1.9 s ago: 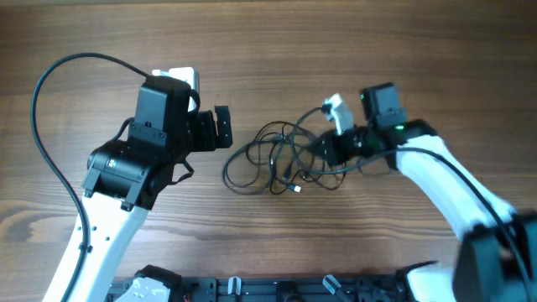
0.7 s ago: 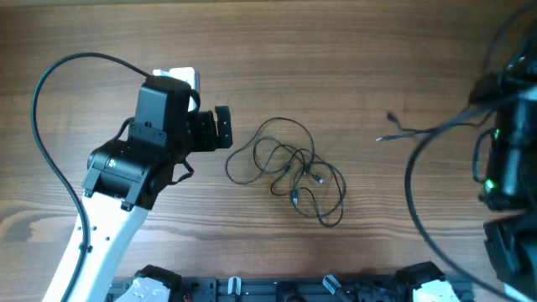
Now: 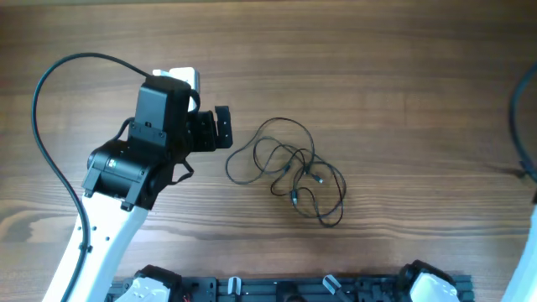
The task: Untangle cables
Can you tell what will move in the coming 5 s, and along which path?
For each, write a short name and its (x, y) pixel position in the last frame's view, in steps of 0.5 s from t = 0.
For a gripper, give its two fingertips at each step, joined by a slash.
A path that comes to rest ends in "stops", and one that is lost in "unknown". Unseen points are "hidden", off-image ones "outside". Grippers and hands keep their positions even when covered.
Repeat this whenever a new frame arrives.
black cable with blue plug: (529, 170) hidden (529, 197) stops
robot's right gripper: outside outside outside outside outside outside outside (446, 97)/(476, 108) (357, 130)/(383, 131) (292, 163)/(319, 164) (278, 170)/(308, 177)

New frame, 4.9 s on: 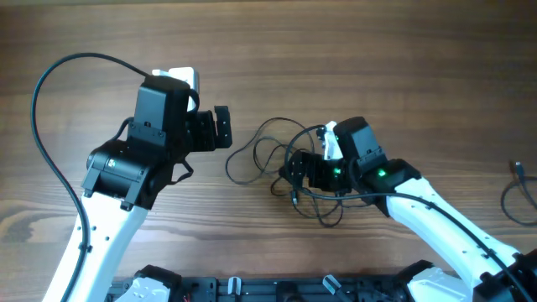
long black cable: (287, 174) (287, 174) (284, 174) (300, 159) (366, 122) (436, 105) (478, 113) (489, 113) (492, 109) (481, 113) (463, 126)
thin black cable: (297, 169) (296, 171) (295, 170) (304, 161) (313, 164) (338, 164) stops
robot's right gripper: (280, 171)/(310, 177) (289, 182)/(300, 186) (288, 170)/(288, 170) (309, 149)/(309, 149) (403, 91)/(403, 91) outside outside outside outside outside (512, 69)/(532, 99)

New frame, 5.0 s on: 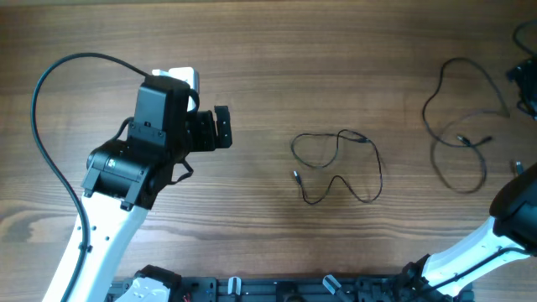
thin black cable: (338, 165) (338, 165) (338, 165) (338, 165) (338, 165) (338, 165) (338, 165) (337, 165) (335, 165) (332, 158) (346, 133)
robot's right gripper: (512, 69)/(532, 99) (476, 72)/(504, 95) (420, 74)/(457, 81) (339, 117)/(375, 125) (324, 138)/(359, 154) (319, 148)/(351, 175) (300, 152)/(332, 180) (304, 160)/(331, 190) (309, 158)/(330, 191) (326, 144)/(339, 169) (335, 150)/(335, 150)

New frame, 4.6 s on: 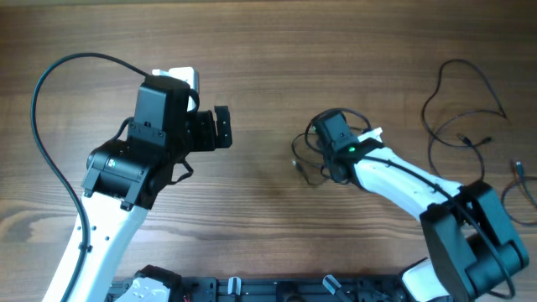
thin black cable: (331, 156) (350, 127) (368, 97) (379, 80) hidden hidden hidden hidden (533, 118) hidden hidden
robot's right gripper: (329, 142)/(339, 163) (335, 151)/(335, 151) (340, 94)/(340, 94) (438, 42)/(439, 43) outside outside outside outside outside (422, 102)/(455, 131) (404, 107)/(440, 131)

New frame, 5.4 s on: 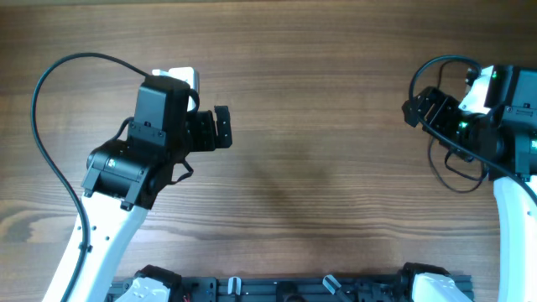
robot's left gripper: (180, 117)/(228, 116) (180, 117)/(228, 116) (179, 120)/(227, 119) (180, 141)/(223, 140) (173, 131)/(212, 132) (148, 147)/(186, 144) (131, 165)/(169, 155) (135, 166)/(170, 154) stops

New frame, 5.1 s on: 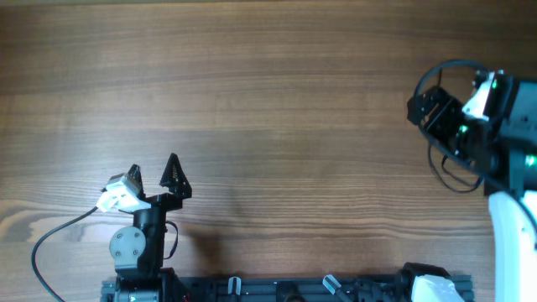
robot's right gripper: (410, 101)/(444, 128) (386, 121)/(418, 130) (378, 150)/(414, 149) (385, 154)/(427, 153) stops

